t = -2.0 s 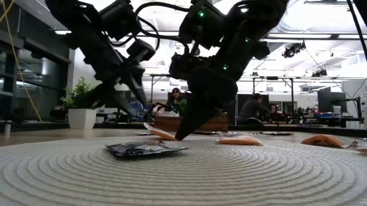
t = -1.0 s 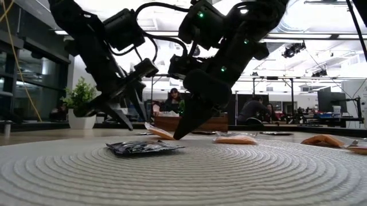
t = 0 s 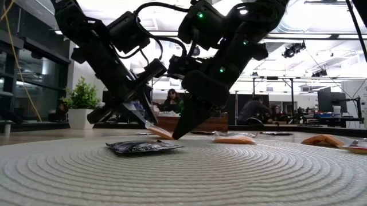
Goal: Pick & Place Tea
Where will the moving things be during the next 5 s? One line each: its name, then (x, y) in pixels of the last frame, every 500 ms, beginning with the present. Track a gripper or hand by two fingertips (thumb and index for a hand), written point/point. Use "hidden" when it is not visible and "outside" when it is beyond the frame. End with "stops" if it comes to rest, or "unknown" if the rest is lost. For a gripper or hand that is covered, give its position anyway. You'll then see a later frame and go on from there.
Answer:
clear packet with orange contents: (161, 132) (161, 132) (163, 130) (163, 111) (165, 74) (165, 83) (169, 101) (169, 105) (169, 109) (169, 113) (169, 115)
robot's left gripper: (153, 128)/(158, 123) (155, 126)/(155, 126) (159, 122)/(159, 122) (165, 91)/(165, 91) (163, 63)/(163, 63) (164, 72)/(164, 72) (168, 90)/(168, 90) (170, 93)/(170, 93) (169, 102)/(169, 102) (168, 102)/(168, 102) (166, 104)/(168, 104)
robot's right gripper: (175, 136)/(175, 136) (175, 135)/(175, 135) (170, 117)/(170, 117) (199, 83)/(199, 83) (218, 80)/(218, 81) (226, 84)/(226, 85) stops

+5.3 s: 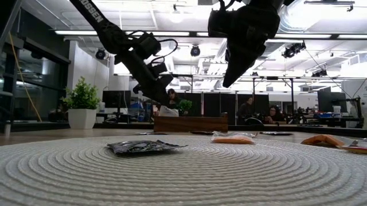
robot's left gripper: (164, 102)/(169, 102) (159, 87)/(165, 84) (146, 97)/(151, 93) (134, 107)/(140, 101) (135, 112)/(141, 106) (136, 111)/(142, 105) (135, 112)/(141, 106) (135, 112)/(141, 106) (132, 114)/(138, 108) (114, 130)/(124, 125) (125, 137)/(135, 130)
robot's right gripper: (226, 84)/(225, 85) (208, 75)/(208, 76) (188, 69)/(188, 69) (172, 92)/(172, 92) (165, 109)/(166, 109) (163, 119)/(164, 119) (160, 123)/(161, 123) (160, 129)/(161, 129) (160, 140)/(161, 140) stops

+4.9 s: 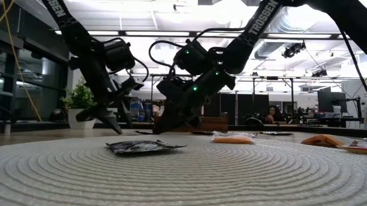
dark green tea packet: (150, 133) (149, 133) (148, 134) (152, 126) (164, 107) (174, 90) (180, 85) (186, 83) (192, 93) (189, 107) (191, 107)
robot's left gripper: (121, 137)/(132, 131) (130, 138)/(140, 130) (134, 136)/(134, 136) (135, 135)/(135, 135) (154, 112)/(154, 112) (171, 76)/(171, 76) (178, 66)/(178, 66) (180, 76)/(180, 76) (189, 87)/(189, 87) (187, 96)/(187, 96) (188, 98)/(188, 98)
robot's right gripper: (159, 139)/(159, 140) (159, 139)/(159, 140) (159, 139)/(159, 140) (161, 117)/(162, 118) (175, 67)/(176, 68) (201, 39)/(201, 40) (232, 30)/(232, 31) (240, 26)/(240, 27) stops

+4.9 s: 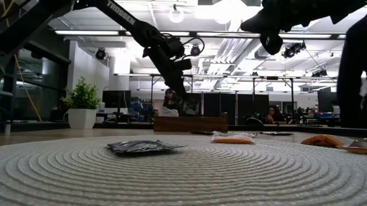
dark green tea packet: (191, 107) (191, 109) (189, 113) (188, 118) stops
human hand: outside outside (46, 23)/(17, 6) (34, 17)/(7, 3) outside outside outside outside outside outside outside
robot's left gripper: (188, 98)/(188, 98) (189, 101)/(189, 101) (187, 104)/(187, 104) (184, 106)/(186, 105) (182, 84)/(185, 83) (155, 45)/(156, 40) (126, 37)/(127, 32) (98, 45)/(99, 37) (78, 59)/(78, 49) (46, 78)/(45, 68) (7, 91)/(11, 82)

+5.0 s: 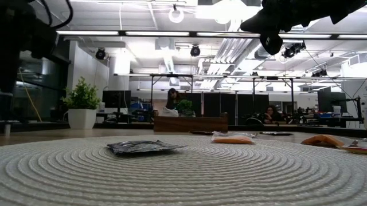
robot's left gripper: (7, 91)/(11, 82) outside outside outside outside outside outside outside outside outside outside

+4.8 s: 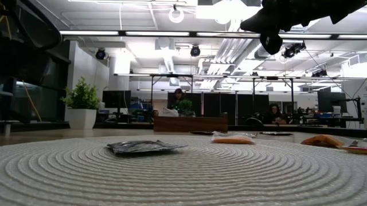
yellow and red tea packet: hidden hidden (5, 138) (65, 98) (126, 59) (170, 32) (189, 26) (202, 20) (207, 15) (210, 10) (209, 12)
black foil tea packet: (146, 147) (147, 147) (153, 142) stops
clear packet with orange contents: (233, 138) (235, 138) (248, 138) stops
robot's left gripper: outside outside outside (65, 73)/(65, 73) (134, 21)/(134, 21) (176, 10)/(176, 10) (189, 9)/(189, 9) (196, 9)/(196, 9) (198, 5)/(198, 5) outside outside
robot's right gripper: (240, 25)/(240, 26) (240, 25)/(240, 26) (240, 25)/(240, 26) (240, 25)/(240, 26) (240, 26)/(240, 27) (237, 32)/(237, 33) (236, 29)/(236, 30) (235, 21)/(235, 22) outside/(232, 12) outside/(219, 10) outside/(206, 12)

